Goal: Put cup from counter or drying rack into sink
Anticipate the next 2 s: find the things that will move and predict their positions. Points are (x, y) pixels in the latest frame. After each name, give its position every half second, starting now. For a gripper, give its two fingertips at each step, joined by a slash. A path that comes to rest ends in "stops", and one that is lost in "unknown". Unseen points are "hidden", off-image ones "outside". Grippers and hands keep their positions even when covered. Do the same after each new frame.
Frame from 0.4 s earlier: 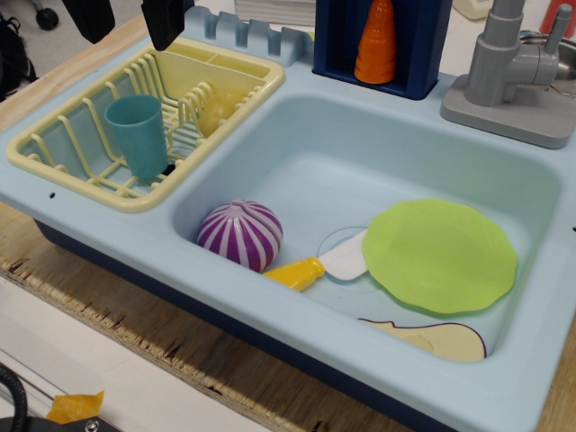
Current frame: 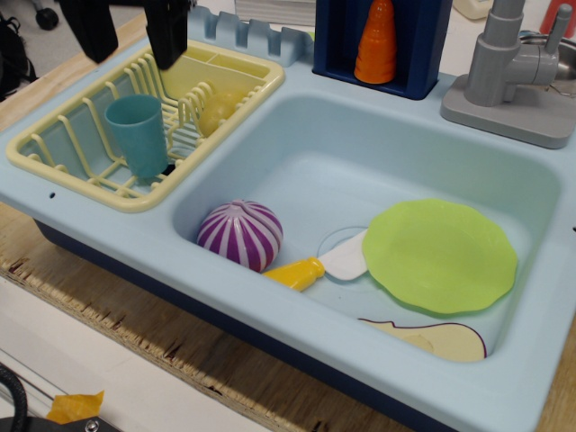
teal plastic cup: (139, 135) (139, 135) (127, 130) (147, 94) (167, 58)
black robot gripper: (100, 61)/(166, 67) (123, 111)/(187, 115) (124, 144)/(184, 148) (149, 110)/(193, 114) (174, 76)/(202, 81)

